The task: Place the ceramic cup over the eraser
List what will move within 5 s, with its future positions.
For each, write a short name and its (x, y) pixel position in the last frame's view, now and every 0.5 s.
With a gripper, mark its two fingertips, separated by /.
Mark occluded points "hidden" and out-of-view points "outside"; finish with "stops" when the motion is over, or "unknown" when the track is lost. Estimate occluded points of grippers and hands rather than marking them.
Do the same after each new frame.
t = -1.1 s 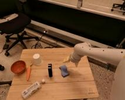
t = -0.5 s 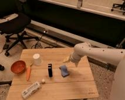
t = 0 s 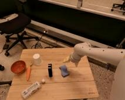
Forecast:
white ceramic cup: (37, 60) (37, 60) (37, 60) (37, 60) (37, 60) (37, 60) (37, 60) (37, 60) (38, 59) (44, 57) (53, 54)
robot's right gripper: (63, 62)/(75, 65) (63, 62)/(75, 65) (63, 62)/(75, 65) (61, 54)/(74, 55) (49, 52)/(62, 50) (38, 55)/(51, 51) (32, 57)/(44, 52) (31, 58)/(42, 52) (35, 59)/(42, 55) (42, 55)/(43, 54) (55, 51)/(55, 51)

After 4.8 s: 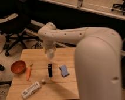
white ceramic cup: (50, 54) (58, 55) (56, 61) (53, 67) (51, 63) (51, 65) (50, 65) (52, 66) (52, 69) stops
robot's right gripper: (49, 51)/(50, 51) (59, 52)/(60, 51) (58, 58)/(58, 57) (53, 62)/(53, 62) (51, 59)/(52, 59) (50, 61)/(51, 60) (50, 61)/(51, 61) (51, 63)/(52, 62) (50, 66)/(55, 63) (45, 68)/(57, 61) (45, 68)/(57, 61)

